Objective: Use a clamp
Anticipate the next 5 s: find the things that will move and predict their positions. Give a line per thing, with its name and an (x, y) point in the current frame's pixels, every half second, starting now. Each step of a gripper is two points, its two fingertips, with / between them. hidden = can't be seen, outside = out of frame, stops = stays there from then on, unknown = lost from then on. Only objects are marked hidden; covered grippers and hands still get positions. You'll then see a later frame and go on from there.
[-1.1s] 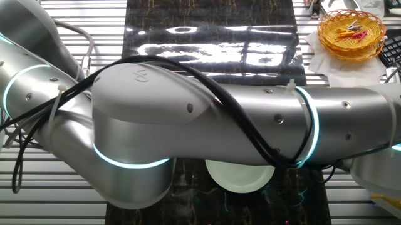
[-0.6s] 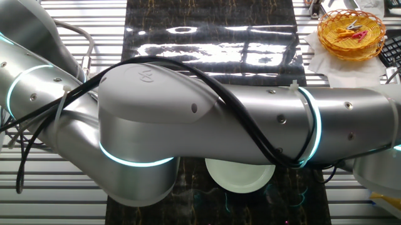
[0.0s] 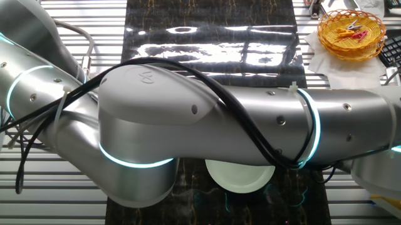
gripper: (246, 119)/(248, 116) (246, 119)/(248, 117) (245, 119)/(248, 117) (246, 119)/(248, 117) (246, 119)/(248, 117) (246, 119)/(248, 117) (246, 119)/(248, 117) (246, 120)/(248, 117) (245, 120)/(249, 116) (243, 122)/(251, 114) (241, 127)/(258, 110)

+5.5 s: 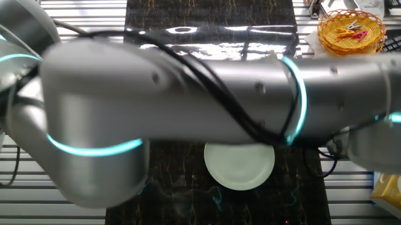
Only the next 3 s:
gripper: (237, 124)/(260, 108) (232, 120)/(258, 115) (223, 116)/(254, 126) (219, 111)/(248, 133) (228, 117)/(236, 131) (232, 123)/(233, 125) (234, 124)/(234, 124)

